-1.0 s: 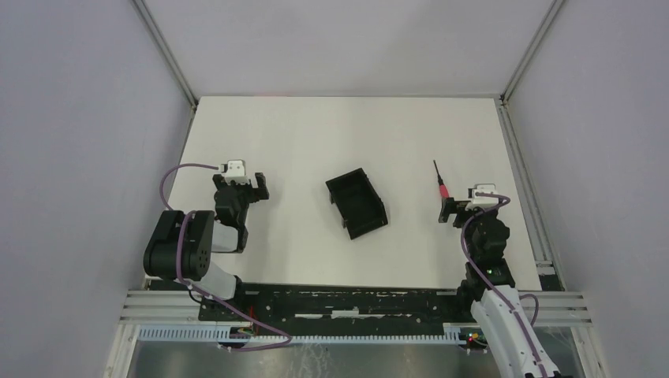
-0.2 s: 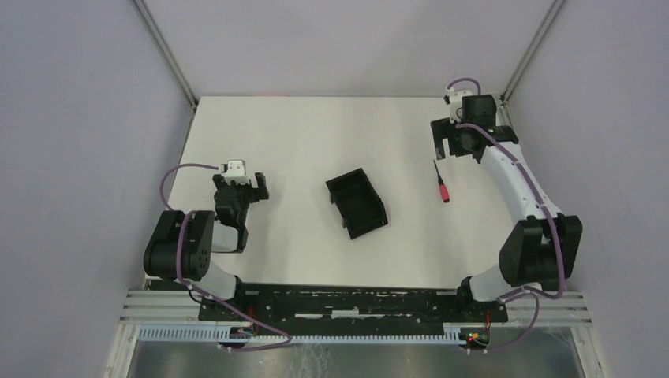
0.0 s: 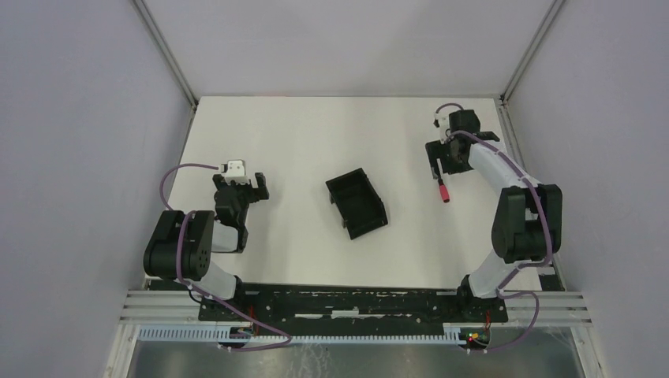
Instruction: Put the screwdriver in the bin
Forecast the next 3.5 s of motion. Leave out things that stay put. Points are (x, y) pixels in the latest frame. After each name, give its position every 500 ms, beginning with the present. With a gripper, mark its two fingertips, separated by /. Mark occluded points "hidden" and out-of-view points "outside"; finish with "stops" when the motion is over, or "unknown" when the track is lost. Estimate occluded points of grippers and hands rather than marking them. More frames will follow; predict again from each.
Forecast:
red-handled screwdriver: (441, 183) (441, 183) (444, 176) (401, 165) (370, 191) (361, 206) stops
robot's right gripper: (436, 175)/(460, 170) (439, 191)/(447, 189) (447, 181)/(448, 181) (426, 162)/(428, 162) (362, 199)/(364, 198) (365, 209)/(366, 207) (360, 206)/(369, 194) (380, 174)/(407, 157)

